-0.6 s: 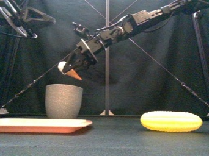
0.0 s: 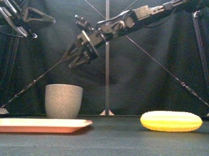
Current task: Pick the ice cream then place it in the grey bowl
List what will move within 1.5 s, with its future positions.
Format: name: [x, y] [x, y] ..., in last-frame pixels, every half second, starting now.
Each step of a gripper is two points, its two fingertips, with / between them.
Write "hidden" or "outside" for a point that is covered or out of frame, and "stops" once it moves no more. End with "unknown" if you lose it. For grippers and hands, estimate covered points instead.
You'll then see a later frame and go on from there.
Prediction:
right gripper: [63, 60]/[70, 67] [94, 29]/[97, 38] [124, 20]/[123, 32] [154, 13]/[148, 27]

